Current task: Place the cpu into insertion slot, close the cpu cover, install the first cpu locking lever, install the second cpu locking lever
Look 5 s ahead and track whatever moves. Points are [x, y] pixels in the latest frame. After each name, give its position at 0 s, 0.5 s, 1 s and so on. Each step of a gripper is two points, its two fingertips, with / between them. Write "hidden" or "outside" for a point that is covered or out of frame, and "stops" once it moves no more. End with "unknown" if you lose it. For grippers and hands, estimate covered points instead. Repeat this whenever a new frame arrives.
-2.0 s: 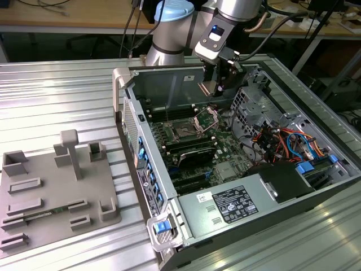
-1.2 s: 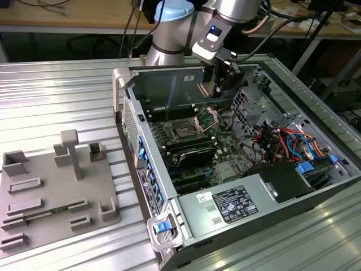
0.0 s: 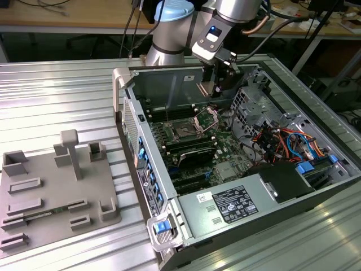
square silver CPU chip: [207, 89] [207, 89] [207, 88] [206, 88] [206, 88] [206, 88] [205, 88] [204, 89] [201, 90] [197, 91] [195, 92]
gripper: [215, 94]/[207, 82] [215, 94]/[206, 81] [215, 94]/[206, 81] [215, 94]/[206, 81] [214, 94]/[206, 81] [214, 93]/[206, 81] [214, 93]/[205, 80] [214, 93]/[205, 80] [209, 96]/[201, 83] [205, 97]/[198, 84] [203, 97]/[195, 85]

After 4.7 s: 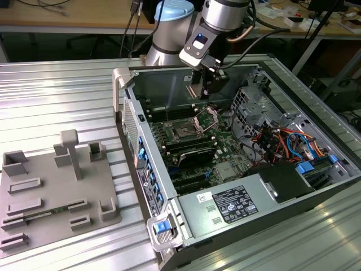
square silver CPU chip: [196, 91] [195, 92] [194, 93] [194, 93] [194, 93] [193, 96] [191, 101] [190, 106] [188, 111] stops
gripper: [204, 97]/[196, 84] [203, 98]/[195, 86] [203, 98]/[195, 86] [203, 98]/[195, 86] [203, 98]/[195, 86] [201, 102]/[193, 90] [200, 109]/[192, 97] [198, 113]/[191, 101] [197, 116]/[190, 104] stops

